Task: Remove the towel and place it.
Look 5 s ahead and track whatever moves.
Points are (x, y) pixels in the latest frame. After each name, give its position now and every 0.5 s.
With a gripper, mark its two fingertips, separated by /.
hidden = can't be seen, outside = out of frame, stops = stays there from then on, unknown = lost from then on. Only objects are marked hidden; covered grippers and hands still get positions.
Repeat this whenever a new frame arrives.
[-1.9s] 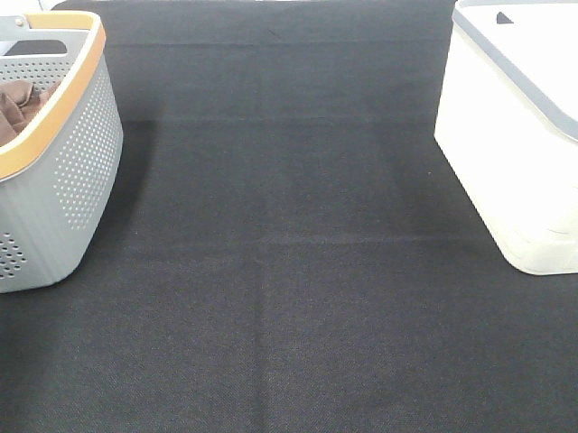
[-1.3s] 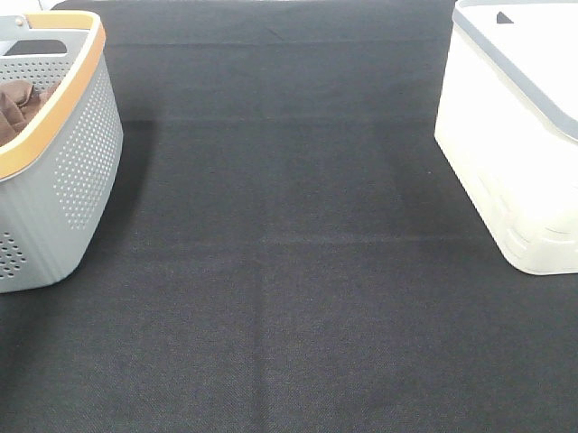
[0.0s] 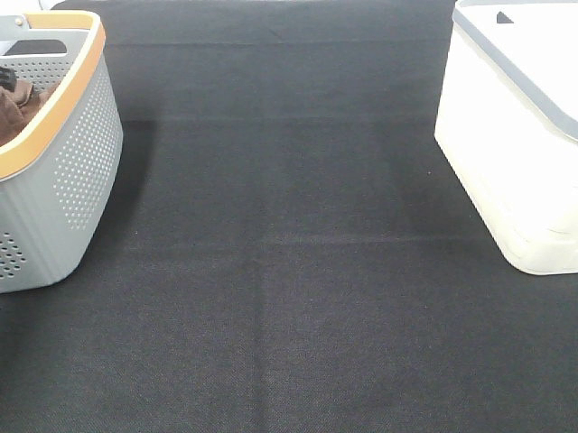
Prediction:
brown towel: (9, 117) (9, 115) (15, 97) (26, 66) (66, 51) (147, 59) (305, 82) (333, 94) (309, 95) (323, 98) (306, 102)
right gripper: outside outside outside outside outside outside outside outside (347, 125)/(355, 137) (345, 109)/(355, 118) (345, 96)/(352, 104)

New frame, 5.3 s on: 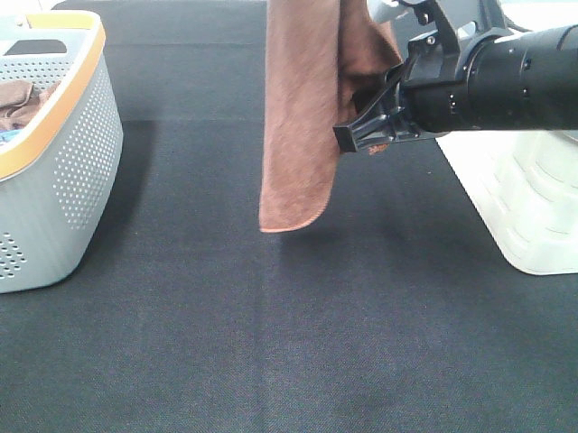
brown towel: (316, 97) (336, 59) (332, 37) (274, 56) (239, 73) (226, 78) (220, 77) (222, 73) (229, 73) (233, 73) (235, 76)
right gripper: (353, 97)/(358, 103) (346, 25)/(349, 30) outside (275, 46)/(280, 52) (265, 56)/(274, 55) (244, 74)/(261, 60) (229, 89)/(252, 65) (221, 99)/(249, 65) (224, 115)/(254, 70) (221, 110)/(256, 58) (221, 67)/(255, 23)

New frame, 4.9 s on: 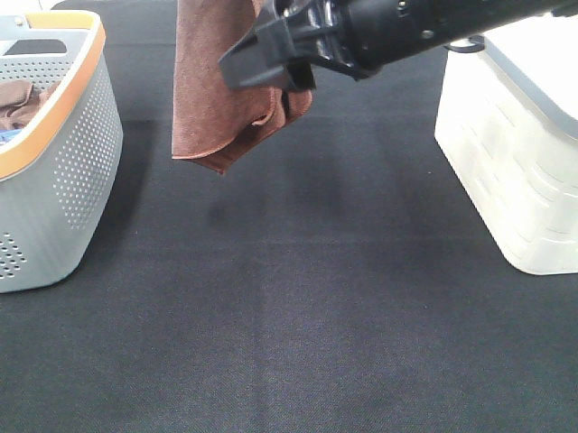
brown towel: (235, 76) (238, 74) (235, 74) (243, 72) (242, 75) (247, 78) (267, 72) (294, 62) (285, 66) (281, 101) (288, 144)
left gripper: outside outside outside outside outside outside outside outside (195, 20)/(200, 17) (194, 64)/(199, 60) (183, 134)/(189, 131)
right gripper: (221, 69)/(256, 24) (220, 53)/(254, 15) (236, 71)/(265, 32) (253, 62)/(273, 29) (259, 79)/(275, 65) (266, 67)/(274, 63) outside outside (359, 32)/(364, 35) (373, 93)/(378, 95) (389, 164)/(395, 165)

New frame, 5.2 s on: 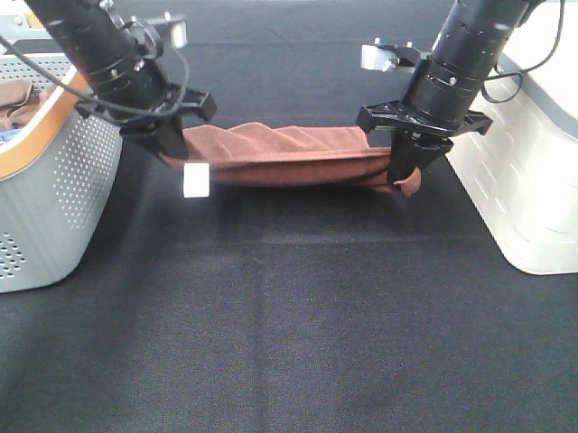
brown towel: (289, 158) (284, 201) (283, 247) (285, 262) (285, 268) stops
left gripper: (175, 161)/(182, 159) (165, 238)/(172, 237) (132, 289)/(163, 295) (143, 236)/(166, 237) (106, 168)/(120, 160) (42, 130)/(55, 117) outside outside outside outside outside
right gripper: (394, 181)/(400, 182) (401, 248)/(408, 249) (414, 313)/(460, 310) (408, 244)/(472, 245) (464, 184)/(518, 192) (545, 176)/(576, 189) outside outside outside outside outside

